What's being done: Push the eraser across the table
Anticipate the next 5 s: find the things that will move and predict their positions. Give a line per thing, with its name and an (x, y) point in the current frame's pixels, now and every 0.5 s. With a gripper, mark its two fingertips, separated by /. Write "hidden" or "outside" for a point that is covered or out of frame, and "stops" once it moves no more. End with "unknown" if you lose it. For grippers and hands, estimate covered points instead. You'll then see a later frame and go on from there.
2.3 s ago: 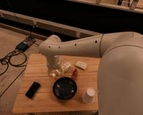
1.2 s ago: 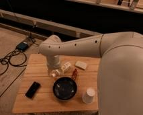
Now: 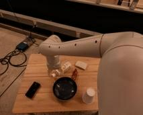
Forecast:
black eraser: (33, 90) (33, 90) (33, 90) (33, 90) (33, 90) (33, 90) (34, 90) (35, 89) (37, 85) (38, 83) hidden
robot's right gripper: (50, 75)/(64, 74) (50, 76)/(64, 74) (42, 84)/(55, 77) (35, 93)/(47, 83) (30, 98)/(41, 87) (28, 100)/(39, 89) (26, 101)/(36, 90) (28, 99)/(38, 88) (31, 95)/(40, 84) (35, 89)/(44, 79) (40, 85)/(48, 75)

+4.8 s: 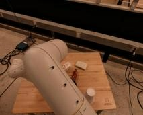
white labelled bottle: (63, 69) (63, 69) (63, 69) hidden hidden hidden (65, 68) stops
robot's right gripper: (38, 86)/(46, 76) (43, 81)/(51, 72) (46, 76)/(54, 68) (43, 76)/(51, 69) (47, 80)/(56, 72) (51, 78)/(60, 70) (53, 75)/(61, 68) (53, 72)/(61, 64) (53, 71)/(60, 63) (55, 68)/(62, 61) (56, 65)/(63, 58)

